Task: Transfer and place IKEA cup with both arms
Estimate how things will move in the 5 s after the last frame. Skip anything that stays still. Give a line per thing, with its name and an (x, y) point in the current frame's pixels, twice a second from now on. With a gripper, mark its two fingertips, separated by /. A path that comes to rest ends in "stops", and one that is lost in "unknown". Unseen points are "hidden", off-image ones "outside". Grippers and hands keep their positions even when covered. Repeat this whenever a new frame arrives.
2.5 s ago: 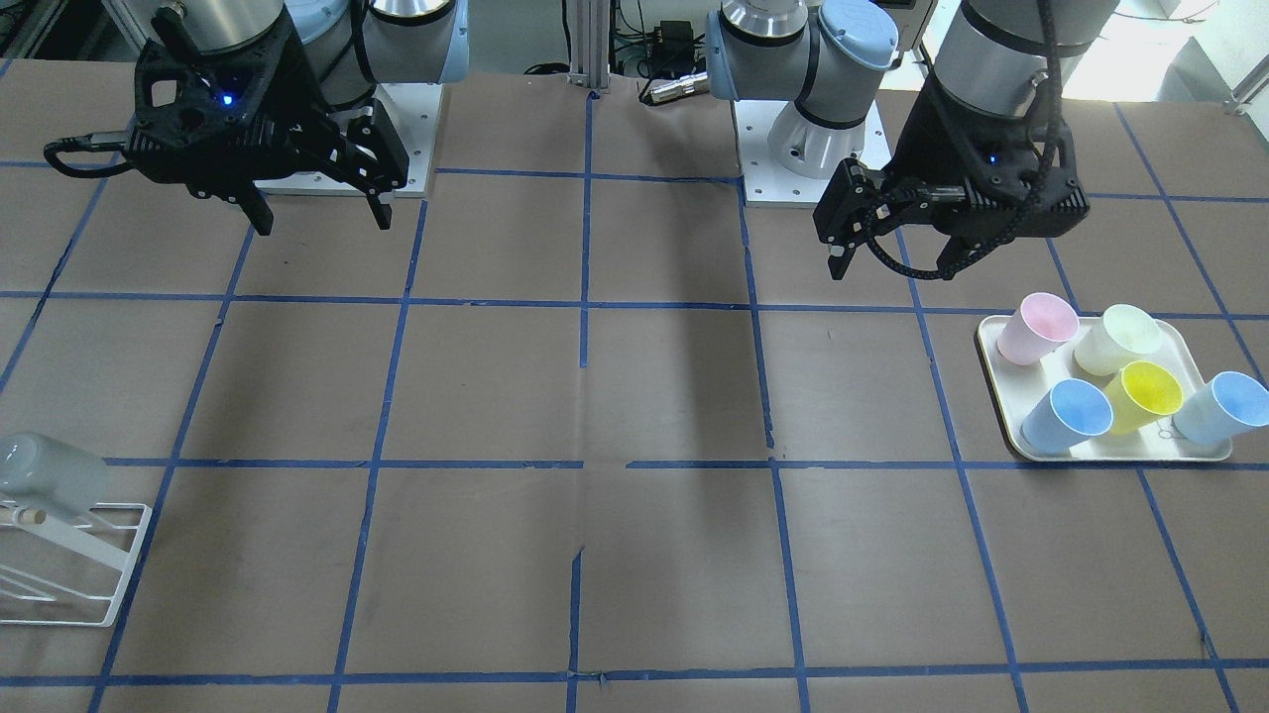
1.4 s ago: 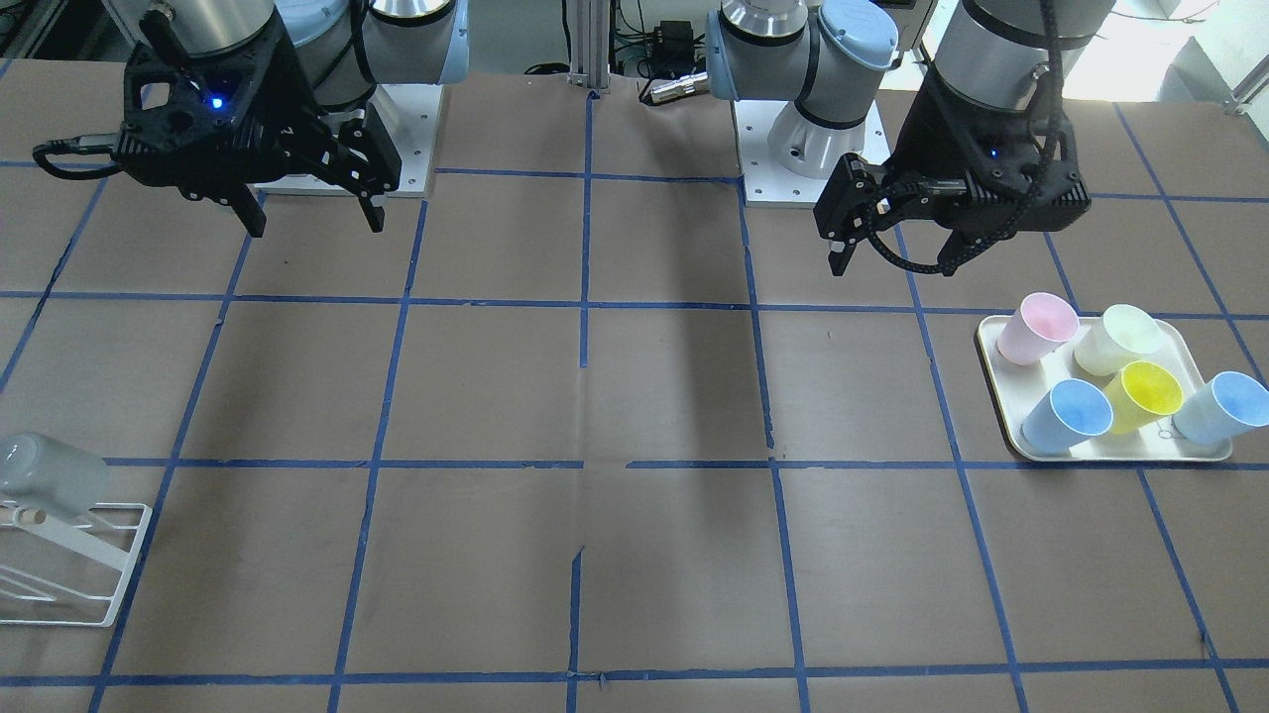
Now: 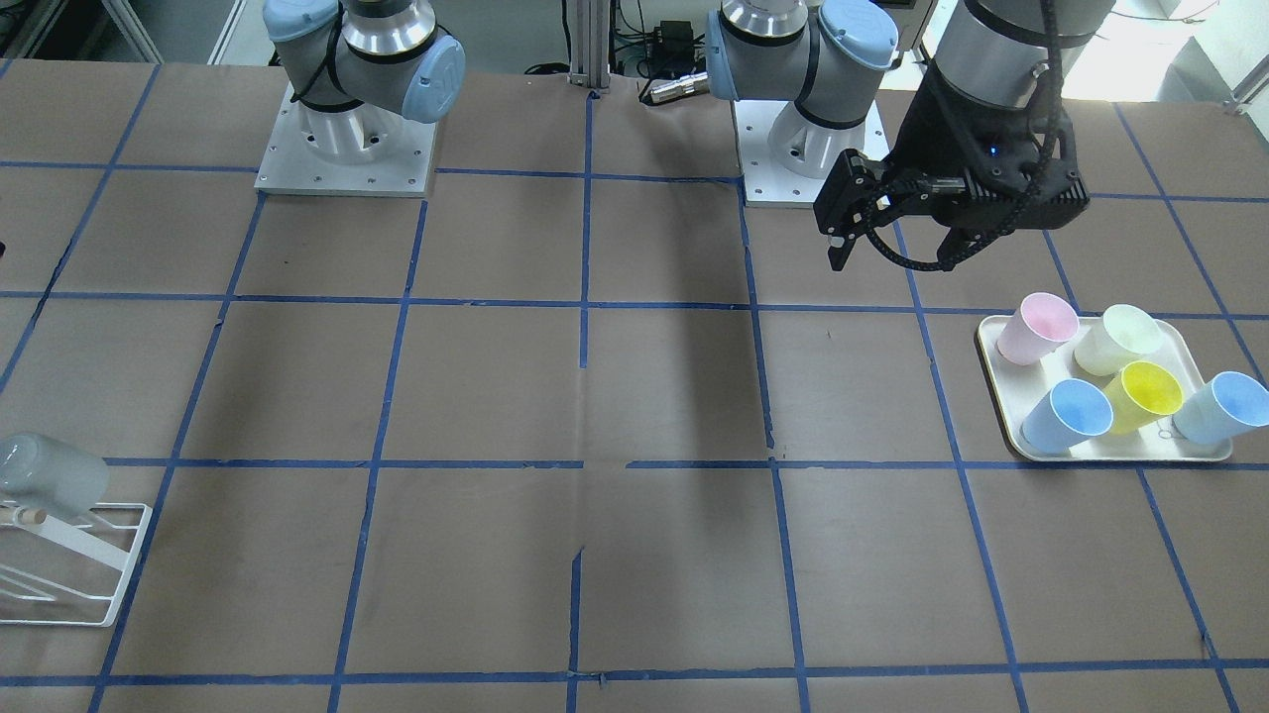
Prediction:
grey plastic cup: (50, 475) (50, 475) (50, 475) (50, 475) (50, 475) (50, 475) (49, 476) (47, 477) (41, 475) (18, 461) (28, 372)
robot's right gripper: outside (23, 366)/outside (51, 427)/outside (63, 446)/outside (69, 446)/outside (76, 449)/outside (86, 455)/outside (89, 460)/(9, 471) (75, 464)/(13, 472) (45, 452)/outside (21, 353)/outside

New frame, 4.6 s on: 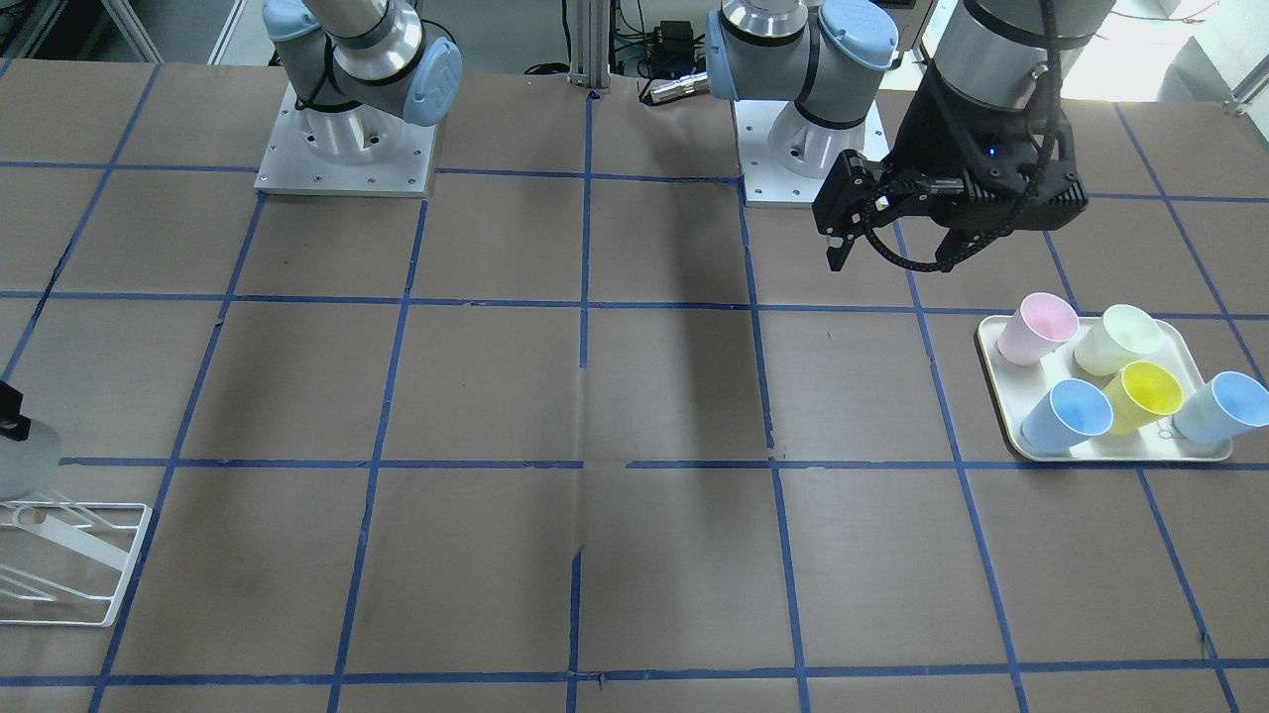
grey plastic cup: (12, 458) (33, 342) (55, 227) (181, 188) (311, 150) (374, 112) (436, 78) (456, 70) (474, 65) (486, 61) (488, 61)
robot's left gripper: (936, 266)/(837, 266) (936, 266)/(837, 266) (933, 266)/(834, 265) (912, 261)/(821, 253) (885, 255)/(818, 228) (765, 250)/(743, 197) (634, 211)/(617, 131) (582, 197)/(570, 110) (569, 168)/(574, 67) (550, 158)/(559, 53) (536, 154)/(543, 54)
robot's right gripper: (34, 437)/outside (25, 313)/outside (74, 208)/(3, 211) (205, 170)/(152, 183) (309, 121)/(286, 148) (364, 78)/(367, 108) (416, 43)/(429, 73) (455, 30)/(466, 61) stops

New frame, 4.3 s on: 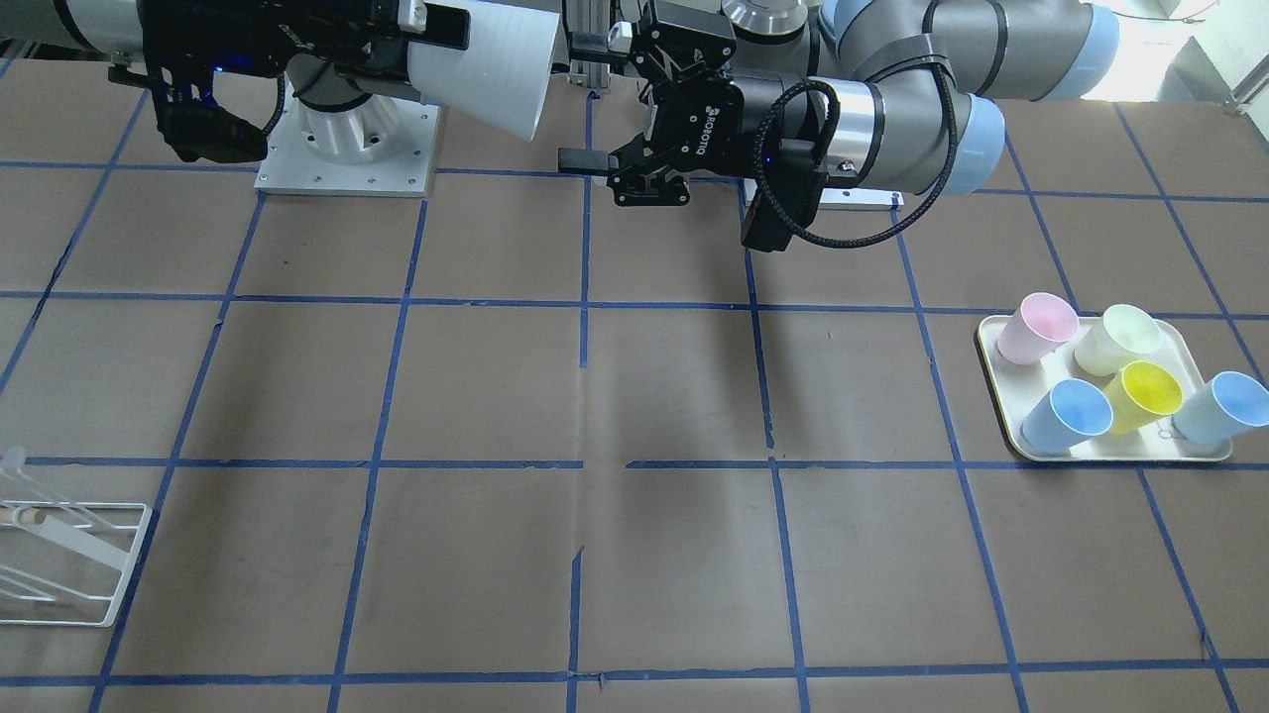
grey plastic cup: (486, 61) (487, 61) (488, 61) (490, 60) (488, 49) (490, 40) (492, 39) (549, 130) (656, 218) (811, 293) (950, 276)
robot's left gripper: (555, 157)/(565, 51) (543, 160)/(552, 58) (520, 138)/(525, 45) (510, 119)/(512, 56) (506, 89)/(506, 73) (506, 77)/(506, 72) (507, 77)/(507, 73) (550, 143)/(549, 139) (676, 257)/(674, 255) (845, 294)/(842, 294) (1014, 279)/(1011, 279)
robot's right gripper: (462, 30)/(473, 61) (464, 29)/(474, 60) (466, 29)/(475, 59) (466, 29)/(475, 59) (465, 29)/(474, 60) (449, 17)/(464, 63) (433, 22)/(441, 73) (360, 63)/(357, 112) (312, 124)/(266, 162) (327, 165)/(248, 183) (345, 191)/(245, 198)

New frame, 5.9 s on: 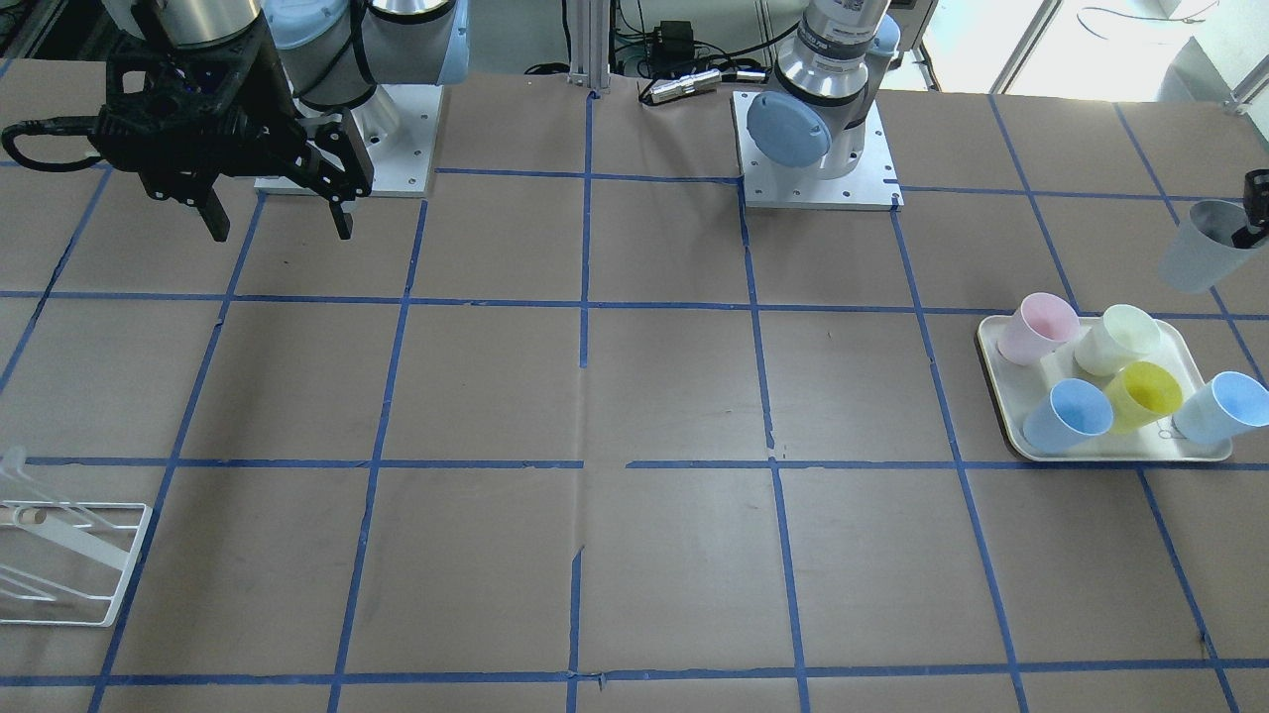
grey plastic cup: (1208, 246) (1209, 279) (1211, 313) (1207, 334) (1194, 338) stops
robot's left gripper: (1240, 244)/(1237, 243) outside (1261, 319)/(1258, 318) (1236, 337)/(1234, 336) (1219, 340)/(1217, 339) (1214, 343)/(1203, 339) (1245, 340)/(1213, 329) outside/(1264, 313) outside/(1256, 278) (1221, 260)/(1136, 256) (1013, 240)/(922, 244)
robot's right gripper: (341, 235)/(231, 239) (347, 250)/(235, 257) (369, 223)/(266, 232) stops

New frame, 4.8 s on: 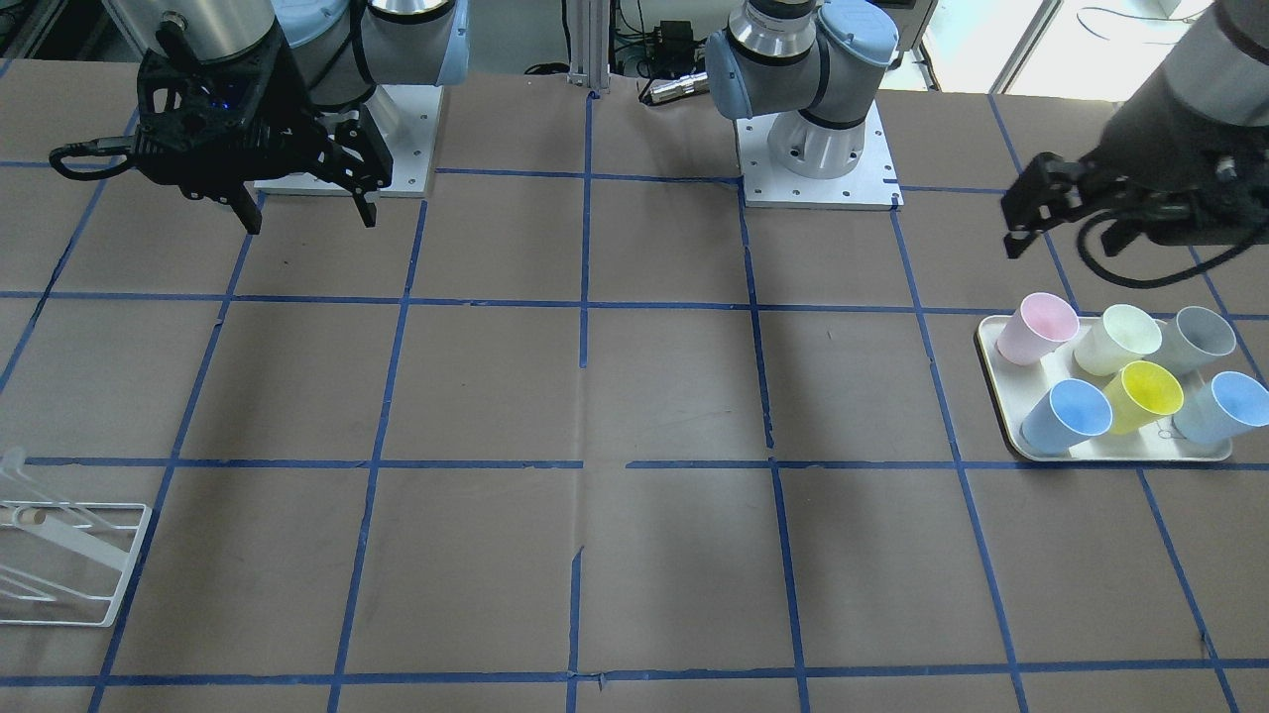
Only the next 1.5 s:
robot's left gripper: (1105, 247)/(1016, 250) (949, 235)/(861, 236) (934, 246)/(839, 245) (932, 262)/(835, 260)

